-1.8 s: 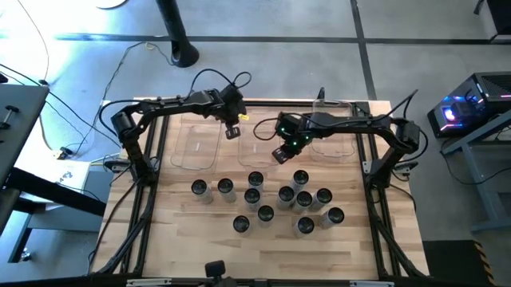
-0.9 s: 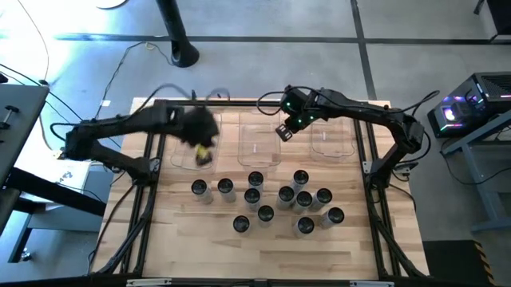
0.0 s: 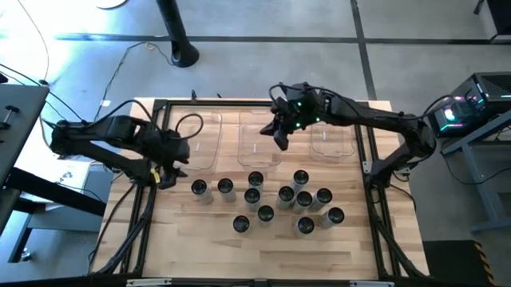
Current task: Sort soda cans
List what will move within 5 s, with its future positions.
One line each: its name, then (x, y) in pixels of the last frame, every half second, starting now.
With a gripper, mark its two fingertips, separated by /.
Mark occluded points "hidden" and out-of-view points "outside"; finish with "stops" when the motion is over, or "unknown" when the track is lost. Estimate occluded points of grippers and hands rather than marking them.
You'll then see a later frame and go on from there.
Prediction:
robot's left gripper: (187, 163)/(187, 176) (194, 164)/(190, 182) (194, 173)/(193, 191) (196, 177)/(197, 195) (198, 176)/(198, 194) (198, 173)/(201, 194) (199, 175)/(198, 197) (202, 176)/(201, 198) (203, 177)/(202, 199) (203, 179)/(203, 201) (203, 182)/(203, 198)
robot's right gripper: (260, 133)/(260, 133) (262, 147)/(265, 143) (266, 156)/(271, 143) (270, 151)/(276, 137) stops

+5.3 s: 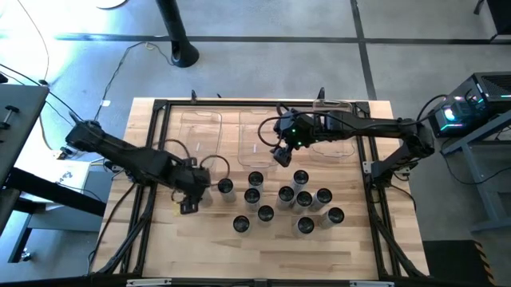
silver can with black top: (202, 194) (192, 136) (189, 118) (191, 122) stops
robot's left gripper: (200, 183)/(201, 197) (183, 124)/(189, 138) (186, 107)/(195, 117) (186, 119)/(195, 126) (186, 115)/(197, 123) (186, 114)/(199, 124) (186, 106)/(199, 117) (195, 104)/(206, 114) (215, 149)/(217, 168) (216, 162)/(217, 182) (222, 168)/(222, 188)

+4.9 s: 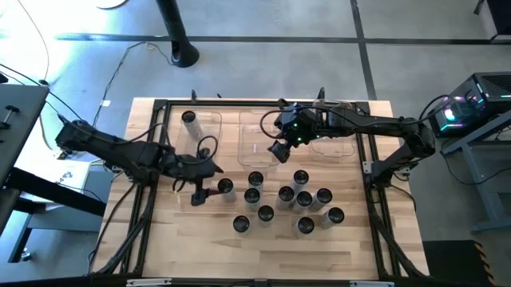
silver can with black top: (227, 190) (227, 190) (227, 190) (227, 190) (221, 178) (214, 164) (208, 150) (206, 139) (204, 128) stops
robot's left gripper: (223, 172)/(222, 192) (227, 164)/(228, 184) (227, 173)/(226, 193) (228, 174)/(228, 193) (228, 177)/(228, 195) (232, 183)/(232, 196) (206, 136)/(211, 149) (188, 115)/(197, 126) (201, 117)/(210, 125) (199, 118)/(209, 124) (196, 118)/(208, 125)

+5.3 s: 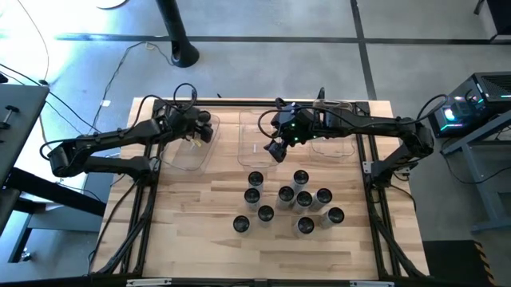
robot's left gripper: (199, 118)/(211, 125) (198, 117)/(211, 124) (195, 112)/(208, 119) (204, 113)/(214, 123) (216, 152)/(221, 165) (217, 186)/(214, 206) (229, 199)/(225, 220) (237, 211)/(237, 232) (238, 216)/(239, 237) (244, 218)/(245, 238) (247, 217)/(247, 238)
robot's right gripper: (265, 148)/(272, 137) (265, 148)/(272, 137) (265, 148)/(272, 137) (264, 149)/(271, 138) (265, 147)/(271, 135) (265, 145)/(273, 136) (281, 155)/(288, 143) stops

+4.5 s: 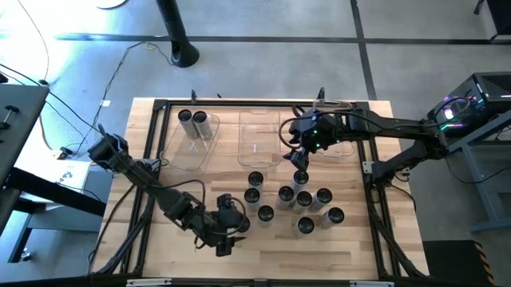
silver can with black top: (243, 226) (243, 226) (243, 226) (243, 226) (243, 225) (236, 217) (205, 175) (180, 142) (183, 142) (188, 137) (187, 136)
robot's left gripper: (244, 218)/(245, 238) (247, 217)/(247, 238) (244, 212)/(245, 232) (244, 214)/(245, 234) (245, 218)/(245, 238) (239, 216)/(240, 231) (199, 146)/(206, 157) (176, 134)/(185, 142) (174, 128)/(185, 134) (182, 127)/(193, 132) (178, 125)/(190, 129)
robot's right gripper: (284, 157)/(289, 144) (284, 157)/(289, 144) (284, 157)/(289, 144) (284, 157)/(289, 144) (284, 157)/(289, 144) (284, 158)/(289, 144) (283, 154)/(289, 141) (272, 139)/(282, 130) (273, 130)/(282, 120) (275, 125)/(282, 114) (273, 123)/(280, 113)

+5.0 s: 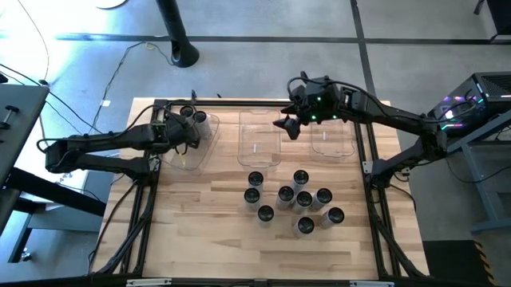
robot's left gripper: (178, 125)/(190, 129) (175, 125)/(193, 130) (175, 125)/(194, 130) (166, 122)/(185, 125) (178, 107)/(192, 110) (223, 116)/(229, 131) (241, 161)/(240, 179) (245, 169)/(238, 190) (255, 156)/(255, 174) (263, 160)/(267, 172) (246, 146)/(247, 163)
robot's right gripper: (273, 123)/(280, 113) (273, 122)/(280, 112) (273, 122)/(280, 112) (273, 122)/(280, 112) (274, 119)/(281, 109) (274, 101)/(282, 91) (276, 112)/(281, 102) (288, 166)/(297, 158) (315, 191)/(324, 178) (311, 186)/(315, 170) (330, 203)/(337, 189)

